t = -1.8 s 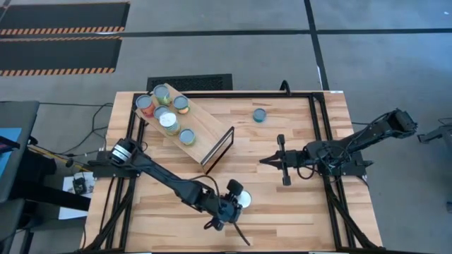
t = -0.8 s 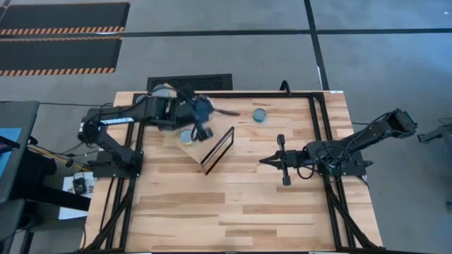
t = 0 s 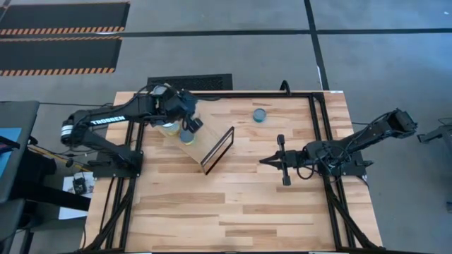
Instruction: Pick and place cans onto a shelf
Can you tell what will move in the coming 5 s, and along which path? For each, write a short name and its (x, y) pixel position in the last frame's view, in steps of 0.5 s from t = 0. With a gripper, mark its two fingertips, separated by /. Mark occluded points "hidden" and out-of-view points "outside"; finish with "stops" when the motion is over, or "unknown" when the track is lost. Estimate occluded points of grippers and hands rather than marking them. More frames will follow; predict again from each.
short teal can: (259, 115) (259, 115) (259, 115) (259, 115) (259, 115) (259, 115) hidden hidden (239, 115) hidden hidden
robot's left gripper: (194, 107)/(194, 107) (194, 108)/(195, 108) (195, 108)/(197, 111) (195, 139)/(196, 143) (187, 181)/(187, 181) (184, 183)/(184, 183) (184, 184)/(184, 184) (186, 176)/(186, 176) (179, 166)/(179, 166) (178, 162)/(178, 162) (178, 162)/(178, 162)
robot's right gripper: (260, 162)/(260, 162) (260, 162)/(260, 162) (260, 162)/(260, 162) (259, 154)/(259, 154) (264, 128)/(264, 127) (258, 122)/(262, 116) (255, 122)/(258, 117) (256, 123)/(256, 122) (240, 120)/(240, 119) (211, 136)/(211, 136) (205, 131)/(205, 131)

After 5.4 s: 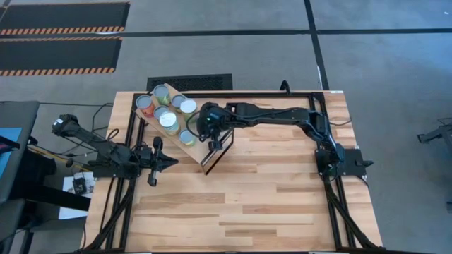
robot's left gripper: (178, 162)/(178, 162) (178, 162)/(178, 162) (178, 163)/(178, 164) (176, 162)/(176, 162) (175, 153)/(175, 153) (177, 150)/(177, 150) (176, 149)/(176, 149) (177, 141)/(177, 141) stops
robot's right gripper: (203, 132)/(203, 129) (202, 133)/(202, 128) (209, 131)/(208, 130) (226, 140)/(226, 140) (257, 141)/(257, 141) (283, 144)/(283, 143) stops

